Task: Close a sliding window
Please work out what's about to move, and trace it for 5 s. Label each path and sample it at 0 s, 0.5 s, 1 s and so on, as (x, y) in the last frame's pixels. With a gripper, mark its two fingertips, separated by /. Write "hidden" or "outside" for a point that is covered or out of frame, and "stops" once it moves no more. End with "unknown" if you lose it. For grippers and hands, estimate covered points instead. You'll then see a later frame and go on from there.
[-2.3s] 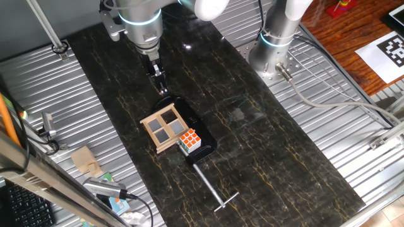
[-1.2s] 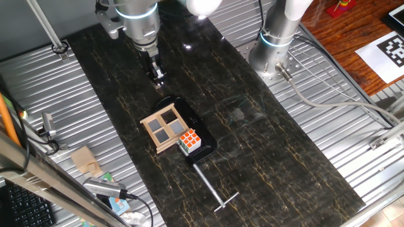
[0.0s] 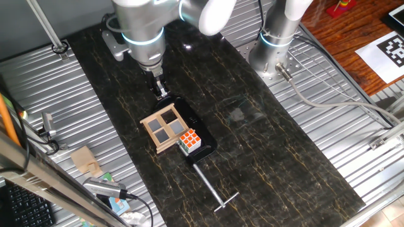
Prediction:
gripper: (159, 98)/(159, 98) (160, 97)/(160, 97) (160, 98)/(160, 98) (160, 98)/(160, 98) (160, 98)/(160, 98) (160, 98)/(160, 98) (160, 99)/(160, 99) (166, 107)/(166, 107) (172, 114)/(172, 114) (173, 118)/(173, 118) (174, 121)/(174, 121)

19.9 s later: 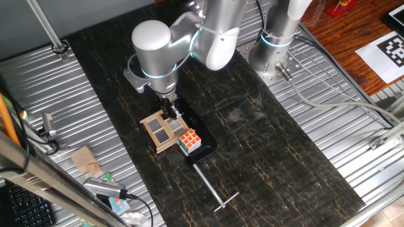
gripper: (173, 120)/(173, 120) (172, 118)/(172, 118) (172, 118)/(172, 118) (176, 125)/(176, 125) (178, 129)/(178, 129) (179, 130)/(179, 130) (179, 131)/(179, 131) (179, 130)/(179, 130) (178, 128)/(178, 128) (178, 126)/(178, 126) (177, 125)/(177, 125)

